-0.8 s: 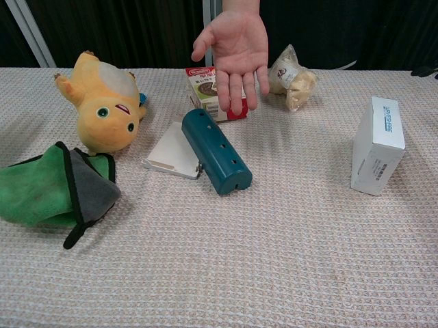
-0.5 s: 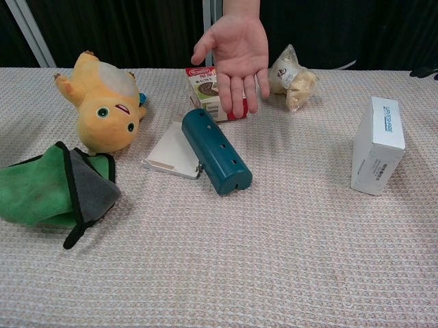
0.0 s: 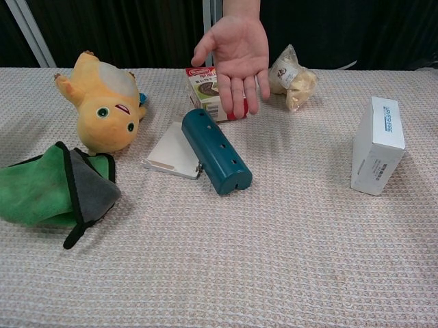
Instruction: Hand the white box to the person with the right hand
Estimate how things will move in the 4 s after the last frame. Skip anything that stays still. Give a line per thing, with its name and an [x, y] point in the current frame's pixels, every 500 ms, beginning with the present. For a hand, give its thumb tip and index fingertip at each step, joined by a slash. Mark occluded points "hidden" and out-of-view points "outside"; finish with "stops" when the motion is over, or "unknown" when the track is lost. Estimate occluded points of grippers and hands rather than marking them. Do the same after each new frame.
white cardboard box: [377, 145] [377, 145] [374, 144] [373, 116] [335, 56] [272, 31] [259, 39] [257, 46] [256, 49]
robot hand: outside [424, 142]/[362, 80] [396, 155]/[358, 120] [377, 136]/[353, 112] [331, 75]/[313, 46] [266, 48]/[256, 19] [259, 61]/[249, 24] [271, 59]/[262, 13] outside
human hand: [194, 64]/[228, 113] [198, 67]/[229, 113] [196, 70]/[227, 114] [196, 71]/[227, 114] [201, 71]/[235, 113] [205, 67]/[247, 102] [203, 57]/[251, 81] [198, 63]/[244, 79] [197, 66]/[243, 80]

